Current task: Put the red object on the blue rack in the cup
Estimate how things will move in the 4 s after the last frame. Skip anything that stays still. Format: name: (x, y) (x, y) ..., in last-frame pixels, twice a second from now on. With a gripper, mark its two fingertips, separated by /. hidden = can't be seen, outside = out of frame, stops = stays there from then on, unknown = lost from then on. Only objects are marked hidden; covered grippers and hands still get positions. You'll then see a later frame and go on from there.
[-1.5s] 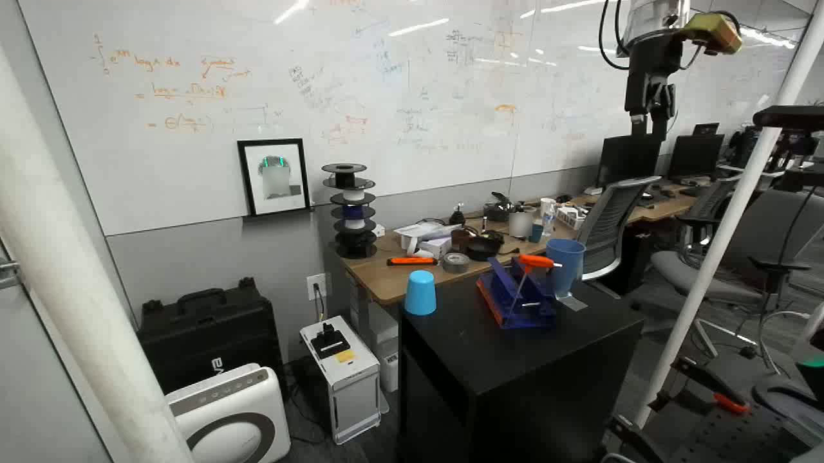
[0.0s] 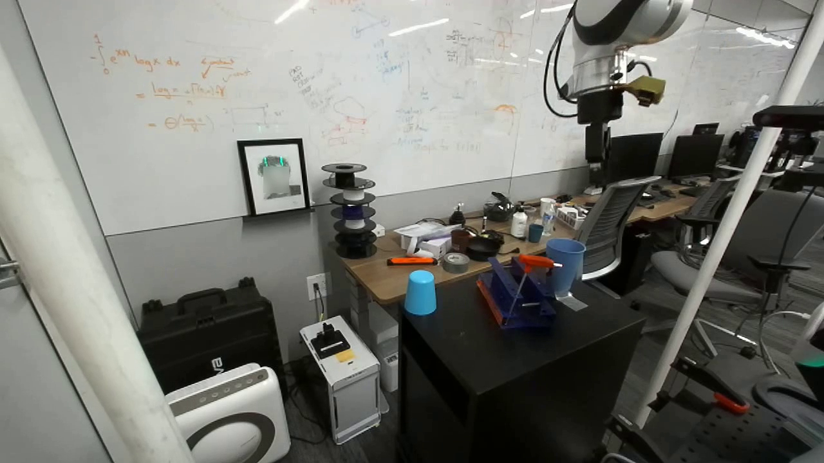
red T-handle hex key: (530, 273) (530, 273) (530, 273) (528, 272) (526, 266) (526, 258) (556, 210) (581, 179) (587, 211)
gripper: (603, 180)/(597, 184) (580, 224)/(591, 230) (552, 249)/(570, 262) (533, 258)/(549, 272) (521, 268)/(526, 273) (526, 257)/(528, 261) (549, 209)/(551, 213) (583, 174)/(583, 178) (587, 213)/(586, 217)

